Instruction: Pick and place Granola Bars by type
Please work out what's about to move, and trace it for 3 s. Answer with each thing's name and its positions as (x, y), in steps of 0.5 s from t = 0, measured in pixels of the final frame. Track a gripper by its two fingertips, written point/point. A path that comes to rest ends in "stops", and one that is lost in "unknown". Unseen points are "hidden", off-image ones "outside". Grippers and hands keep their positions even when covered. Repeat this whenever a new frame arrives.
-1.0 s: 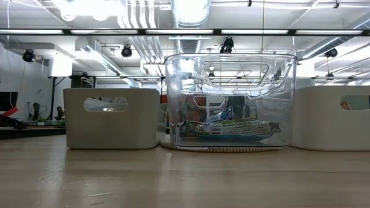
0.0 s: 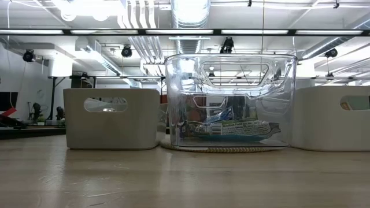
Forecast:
robot's left gripper: outside outside outside (94, 14)/(94, 14) (83, 31)/(83, 31) (85, 48)/(85, 48) (85, 51)/(85, 51)
robot's right gripper: outside outside (299, 10)/(299, 10) (295, 27)/(295, 27) (294, 28)/(294, 28) (294, 33)/(294, 33) (293, 44)/(293, 44)

